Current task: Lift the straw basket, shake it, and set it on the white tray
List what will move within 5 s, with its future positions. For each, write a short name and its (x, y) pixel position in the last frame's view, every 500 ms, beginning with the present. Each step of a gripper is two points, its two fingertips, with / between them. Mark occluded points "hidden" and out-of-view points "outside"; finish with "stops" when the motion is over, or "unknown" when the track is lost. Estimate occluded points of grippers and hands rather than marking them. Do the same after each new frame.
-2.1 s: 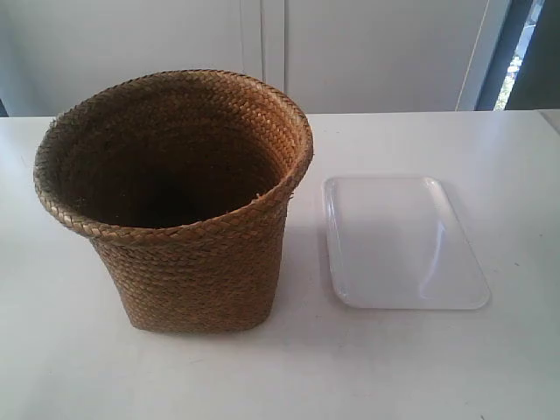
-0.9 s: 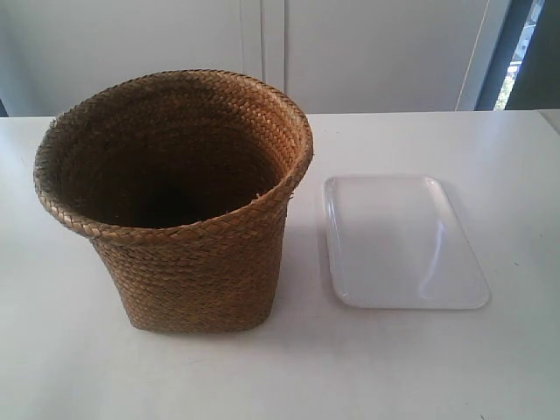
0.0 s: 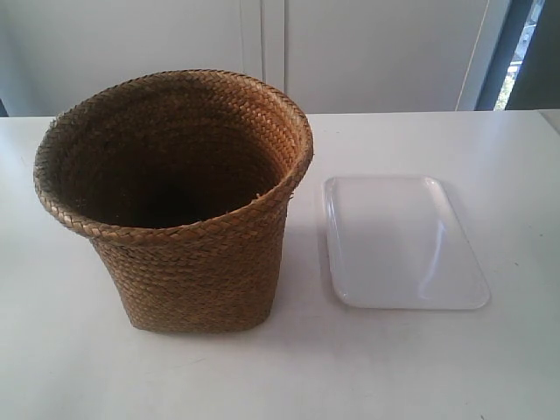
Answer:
robot's left gripper: outside outside outside outside outside outside outside outside outside/(36, 13) (14, 59)/(59, 40) (38, 75)/(83, 60)
robot's right gripper: outside outside outside (476, 83)/(483, 84) (428, 74)/(457, 84) (432, 39)/(461, 51) (358, 92)/(402, 109) (347, 77)/(392, 96) (324, 91)/(378, 112) (275, 111)/(328, 131) (275, 133)/(328, 150)

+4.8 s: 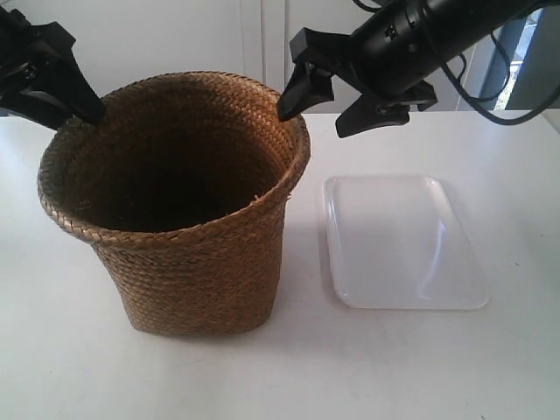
woven straw basket: (174, 202) (173, 202) (174, 199) (173, 199) (173, 199) (174, 199) (177, 199) (186, 199) (191, 174) (218, 147) (223, 165)
pile of red cylinders: hidden hidden hidden hidden hidden hidden hidden hidden hidden (244, 217) (246, 242)
robot's left gripper: (37, 73)/(82, 58) (36, 73)/(81, 59) (32, 63)/(84, 47) (36, 56)/(90, 35) (30, 53)/(86, 34) (37, 71)/(92, 55) (66, 100)/(117, 84) (86, 114)/(114, 105) (96, 104)/(107, 101) (107, 63)/(119, 61) (115, 80)/(128, 79)
robot's right gripper: (278, 117)/(331, 134) (267, 142)/(320, 158) (267, 142)/(319, 157) (267, 141)/(319, 156) (268, 141)/(320, 156) (269, 142)/(321, 156) (268, 152)/(319, 166) (278, 162)/(301, 169) (292, 160)/(302, 161) (315, 120)/(325, 120) (315, 153)/(325, 151)

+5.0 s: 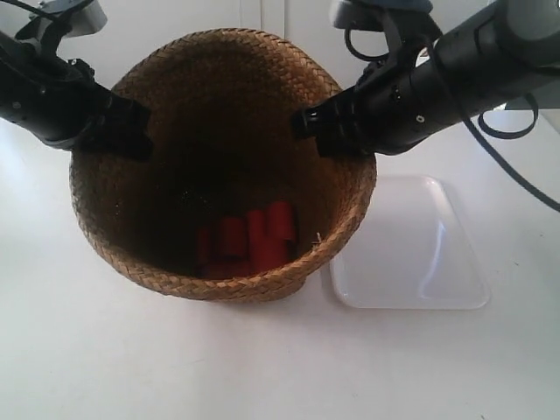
woven straw basket: (223, 165) (222, 164) (220, 144) (217, 174) (218, 177) (219, 168) (228, 163) (232, 151) (223, 129) (217, 113) (220, 174)
pile of red cylinders: (246, 242) (239, 239) (241, 214) (222, 254) (223, 257) (224, 245) (249, 217) (262, 188) (251, 173) (241, 174) (238, 238)
robot's left gripper: (115, 80)/(128, 79) (112, 71)/(124, 69) (113, 69)/(125, 68) (114, 86)/(127, 85) (124, 84)/(137, 82) (124, 78)/(136, 77) (132, 69)/(144, 68) (136, 81)/(148, 80) (124, 62)/(137, 61) (104, 14)/(117, 13) (100, 34)/(113, 33)
robot's right gripper: (315, 153)/(325, 151) (317, 161)/(327, 160) (315, 167)/(325, 165) (313, 183)/(323, 182) (314, 186)/(324, 185) (314, 182)/(324, 181) (309, 177)/(319, 176) (316, 172)/(326, 171) (305, 162)/(315, 161) (306, 118)/(317, 117) (317, 131)/(328, 130)

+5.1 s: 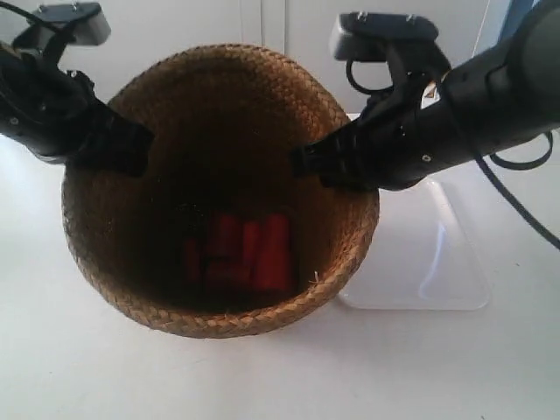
woven straw basket: (220, 191) (215, 114) (260, 120) (305, 126) (357, 127) (404, 113) (413, 127) (416, 135) (419, 141) (423, 142) (428, 146)
pile of red cylinders: (238, 254) (247, 176) (278, 188) (310, 200) (350, 204) (392, 194) (402, 206) (403, 212) (403, 215) (400, 216) (405, 210)
robot's left gripper: (114, 83)/(126, 83) outside (110, 24)/(123, 23) (165, 16)/(176, 13) (247, 28)/(258, 24) (300, 19)/(311, 14) (307, 39)/(317, 33) (316, 41)/(326, 35) (316, 51)/(326, 45) (310, 56)/(342, 38) (304, 47)/(355, 17)
robot's right gripper: (317, 174)/(327, 173) (321, 104)/(332, 102) (325, 125)/(336, 124) (391, 114)/(401, 114) (448, 117)/(459, 117) (481, 93)/(492, 93) (475, 113)/(486, 113) (481, 109)/(492, 108) (482, 118)/(493, 117) (475, 121)/(500, 118) (451, 100)/(512, 92)

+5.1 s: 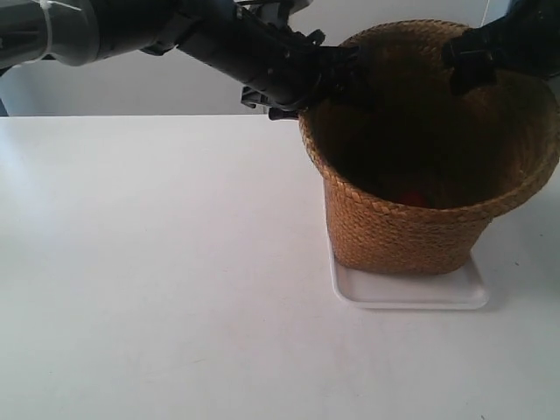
woven straw basket: (430, 147) (436, 151) (441, 155) stops
robot's left gripper: (304, 45)/(356, 14) (299, 7)/outside outside outside outside (24, 179)/(28, 179) (25, 217)/(29, 217) outside/(2, 217) outside outside outside
robot's right gripper: (449, 93)/(510, 85) (458, 62)/(521, 51) (475, 18)/(543, 5) outside outside outside outside stops

